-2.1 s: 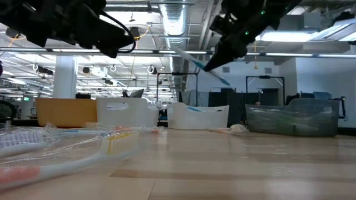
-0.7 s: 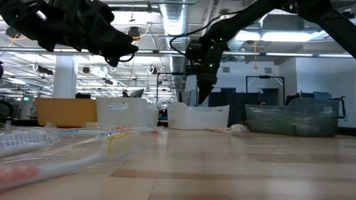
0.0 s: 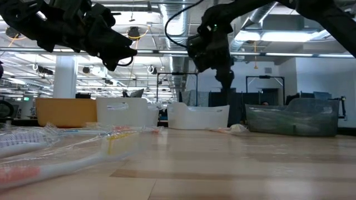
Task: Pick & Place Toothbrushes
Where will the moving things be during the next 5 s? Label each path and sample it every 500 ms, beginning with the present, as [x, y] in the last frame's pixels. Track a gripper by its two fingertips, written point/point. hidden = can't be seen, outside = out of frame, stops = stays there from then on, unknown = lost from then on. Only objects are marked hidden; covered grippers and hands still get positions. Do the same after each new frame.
red wrapped toothbrush: [228, 130] [228, 130] [228, 130] [228, 130] [228, 130] [228, 130] [228, 130] [229, 130] [229, 131] [205, 98] [175, 57]
robot's left gripper: [136, 52]/[132, 43] [136, 54]/[131, 45] [132, 63]/[128, 55] [130, 63]/[125, 53] [127, 62]/[120, 52] [127, 62]/[120, 52] [122, 70]/[115, 61] [122, 70]/[115, 60] [122, 69]/[115, 59] [124, 66]/[117, 56] [129, 53]/[121, 46]
robot's right gripper: [223, 89]/[224, 95] [228, 97]/[227, 101] [219, 90]/[221, 93] [215, 97]/[221, 101] [212, 94]/[216, 97] [215, 97]/[220, 99] [214, 99]/[220, 101] [215, 133]/[222, 132] [222, 139]/[223, 139] [221, 127]/[221, 127] [174, 61]/[174, 61]

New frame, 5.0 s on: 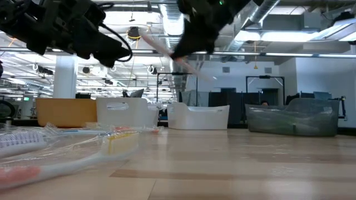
red wrapped toothbrush: [175, 57] [159, 38] [159, 38] [159, 39] [160, 41] [161, 42] [156, 52] [131, 46] [108, 48] [93, 66] [81, 81]
robot's left gripper: [129, 53]/[121, 46] [136, 43]/[130, 38] [138, 26]/[132, 20] [139, 18]/[133, 11] [145, 18]/[140, 11] [143, 16]/[143, 16] [145, 24]/[145, 24] [134, 25]/[134, 24] [105, 35]/[105, 35] [95, 63]/[95, 63] [97, 74]/[97, 74]
robot's right gripper: [174, 61]/[174, 61] [154, 36]/[154, 36] [154, 36]/[154, 36] [154, 38]/[154, 38] [155, 39]/[155, 39] [154, 39]/[155, 40] [172, 31]/[171, 36] [186, 38]/[184, 43] [185, 45]/[183, 49] [184, 44]/[182, 47] [186, 53]/[185, 56]

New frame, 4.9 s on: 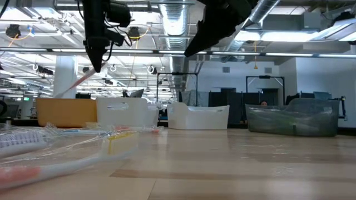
robot's left gripper: [98, 71]/[98, 72] [91, 82]/[91, 83] [89, 83]/[90, 84] [108, 58]/[109, 54] [117, 51]/[112, 43] [117, 47]/[110, 39] [118, 45]/[111, 38] [118, 44]/[111, 38] [115, 54]/[108, 48] [111, 48]/[102, 41] [111, 46]/[101, 39]
robot's right gripper: [187, 52]/[185, 55] [185, 53]/[184, 56] [199, 61]/[197, 63] [269, 72]/[269, 79] [333, 77]/[336, 78] outside outside outside outside outside outside

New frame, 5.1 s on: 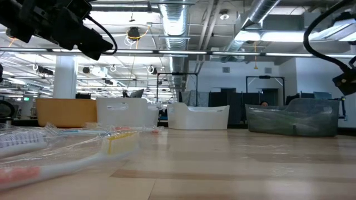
purple wrapped toothbrush: hidden hidden hidden hidden [223, 80] [185, 45] [183, 43] [182, 43] [181, 45] [180, 48] [170, 48]
robot's left gripper: [111, 46]/[101, 39] [111, 46]/[101, 39] [111, 46]/[101, 39] [112, 45]/[102, 38] [129, 45]/[120, 38] [150, 34]/[142, 26] [168, 35]/[159, 25] [187, 36]/[181, 26] [186, 34]/[184, 30] [184, 38]/[184, 37] [178, 44]/[178, 44]
robot's right gripper: outside outside outside [305, 131]/[304, 131] [185, 53]/[185, 53] [168, 5]/[168, 6] [167, 4]/[166, 5] [166, 4]/[166, 5] [166, 5]/[166, 5] [169, 10]/[168, 13] [173, 18]/[173, 24]

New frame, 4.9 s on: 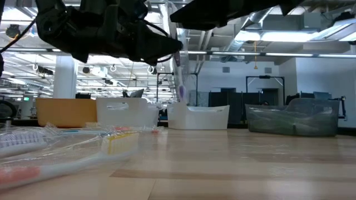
purple wrapped toothbrush: [177, 52] [144, 30] [138, 56] [136, 88] [135, 96] [135, 104] [135, 107] stops
robot's left gripper: [182, 45]/[182, 45] [149, 25]/[149, 25] [143, 56]/[143, 56] [140, 89]/[140, 89] [136, 98]/[137, 97] [135, 108]/[135, 108] [135, 107]/[137, 107] [136, 99]/[139, 98] [134, 72]/[136, 68] [129, 65]/[126, 58] [130, 67]/[126, 60]
robot's right gripper: [171, 16]/[171, 23] [186, 15]/[190, 14] [185, 18]/[190, 16] [188, 26]/[192, 24] [188, 26]/[192, 24] [188, 26]/[192, 24] [189, 29]/[193, 27] [189, 29]/[193, 27] [190, 30]/[193, 27] stops

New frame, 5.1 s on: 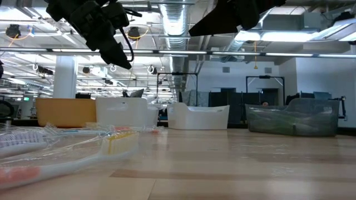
robot's left gripper: [130, 67]/[126, 60] [131, 68]/[125, 58] [125, 80]/[114, 70] [122, 79]/[109, 69] [100, 69]/[78, 51] [84, 94]/[64, 85] [70, 124]/[49, 123] [68, 132]/[59, 134] [66, 134]/[62, 134] [68, 136]/[64, 136] [69, 135]/[67, 136]
robot's right gripper: [190, 33]/[194, 29] [190, 33]/[194, 30] [190, 33]/[194, 30] [189, 41]/[192, 37] [184, 45]/[186, 42] [181, 38]/[184, 39] [181, 36]/[182, 41] [181, 33]/[181, 39] stops

